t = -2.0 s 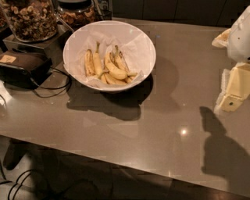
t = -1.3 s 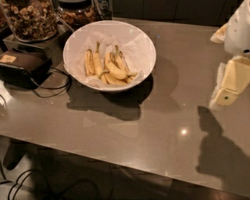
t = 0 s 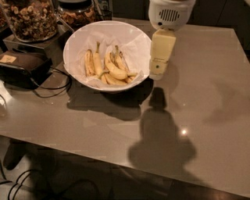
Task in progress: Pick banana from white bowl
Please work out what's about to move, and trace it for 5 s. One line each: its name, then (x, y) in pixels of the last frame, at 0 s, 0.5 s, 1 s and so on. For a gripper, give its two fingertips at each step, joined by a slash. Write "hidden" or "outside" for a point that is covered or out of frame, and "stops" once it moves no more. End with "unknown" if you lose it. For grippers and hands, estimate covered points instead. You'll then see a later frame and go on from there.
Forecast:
robot gripper: (155, 78)/(162, 26) (145, 71)/(152, 23) (130, 64)/(138, 23) (116, 57)/(124, 24) (108, 54)/(117, 26) (105, 53)/(115, 29) (104, 50)/(113, 33) (103, 51)/(111, 36) (103, 54)/(111, 39) (107, 58)/(115, 45) (110, 62)/(119, 49)

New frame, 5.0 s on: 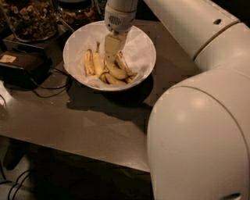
robot gripper: (110, 62)/(119, 49) (111, 66)/(121, 53) (110, 69)/(121, 58) (109, 71)/(120, 61) (108, 72)/(120, 62) (108, 72)/(119, 62) (107, 73)/(119, 62) (112, 72)/(123, 59) (112, 70)/(125, 54) (109, 69)/(126, 49) (107, 68)/(127, 44)

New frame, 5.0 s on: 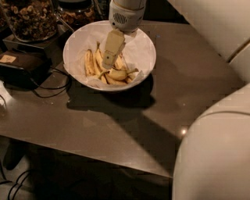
robot gripper: (107, 68)/(127, 44) (105, 70)/(127, 44) (106, 70)/(127, 46) (109, 69)/(124, 50) (111, 68)/(123, 52) (111, 67)/(123, 53) (112, 66)/(123, 54) (112, 67)/(122, 56) (112, 70)/(122, 58) (113, 72)/(122, 59) (112, 74)/(122, 62)

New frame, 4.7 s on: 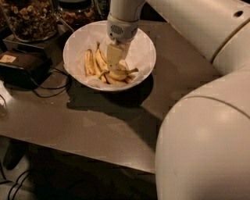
yellow banana: (113, 69) (113, 69) (113, 69) (113, 69) (113, 69) (112, 69) (113, 68) (116, 67) (123, 66) (127, 65) (140, 62)
robot gripper: (112, 72)/(122, 60) (112, 75)/(122, 62) (112, 77)/(122, 65) (112, 78)/(122, 66) (113, 77)/(120, 68) (113, 76)/(119, 68) (113, 75)/(119, 67) (117, 74)/(122, 65) (123, 72)/(127, 62) (129, 70)/(131, 60) (146, 65)/(145, 54)

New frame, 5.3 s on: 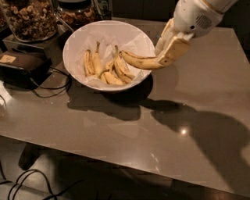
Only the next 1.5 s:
yellow banana: (148, 61) (144, 62) (140, 63) (133, 67)
robot gripper: (161, 64)/(157, 53) (158, 65)/(154, 54) (154, 66)/(150, 54) (147, 71)/(143, 57)

